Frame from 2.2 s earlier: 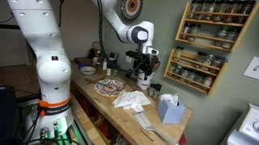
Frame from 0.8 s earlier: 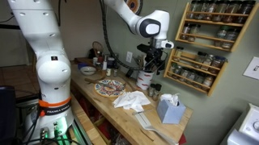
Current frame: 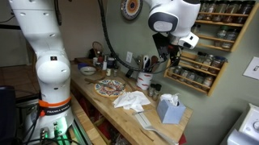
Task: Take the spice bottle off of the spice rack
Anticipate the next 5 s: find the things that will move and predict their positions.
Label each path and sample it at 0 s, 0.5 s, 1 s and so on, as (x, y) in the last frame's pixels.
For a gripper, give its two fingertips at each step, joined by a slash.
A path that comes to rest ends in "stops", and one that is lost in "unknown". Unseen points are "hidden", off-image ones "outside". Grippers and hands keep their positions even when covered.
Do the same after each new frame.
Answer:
gripper: (171, 67)/(166, 56) (172, 67)/(168, 56) (179, 63)/(179, 51) (190, 62)/(193, 49) (194, 63)/(199, 50) (195, 62)/(201, 50) (196, 64)/(202, 53) (198, 65)/(203, 53) (198, 65)/(203, 54) (197, 67)/(202, 55) (194, 71)/(199, 60)

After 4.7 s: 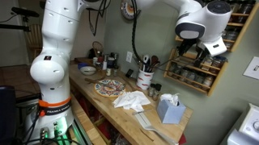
gripper: (197, 67)/(201, 56) (196, 70)/(200, 59) (199, 63)/(201, 51) (195, 62)/(197, 51) (197, 63)/(201, 52) (198, 64)/(203, 53) (199, 64)/(205, 53) (199, 65)/(204, 54) (194, 74)/(198, 63) (191, 78)/(195, 67) (194, 66)/(191, 55)

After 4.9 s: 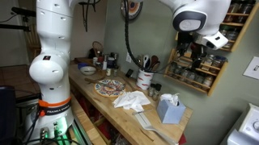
gripper: (193, 70)/(192, 59) (199, 58)/(191, 49) (202, 52)/(190, 46) (202, 51)/(189, 45) (204, 52)/(190, 47) (206, 54)/(191, 49) (206, 55)/(192, 50) (208, 56)/(193, 52) (207, 57)/(194, 53) (205, 57)/(196, 55) (206, 55)/(198, 52)

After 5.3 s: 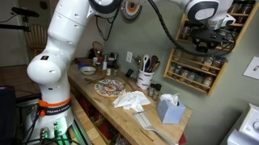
glass spice bottle with black cap: (200, 56) (202, 53) (199, 50) (187, 56) (180, 61) (174, 67) (168, 75) (165, 83) (163, 90) (163, 93) (162, 96)
gripper: (206, 53)/(197, 50) (209, 50)/(200, 47) (205, 47)/(196, 44) (193, 53)/(184, 50) (181, 60)/(173, 56) (181, 61)/(174, 57) (173, 72)/(166, 69) (170, 81)/(163, 79) (168, 88)/(161, 85) (167, 93)/(160, 91) (167, 96)/(160, 93)

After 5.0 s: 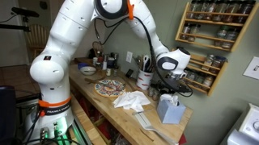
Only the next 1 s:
gripper: (167, 96)/(160, 93) (169, 95)/(159, 92) (171, 89)/(160, 84)

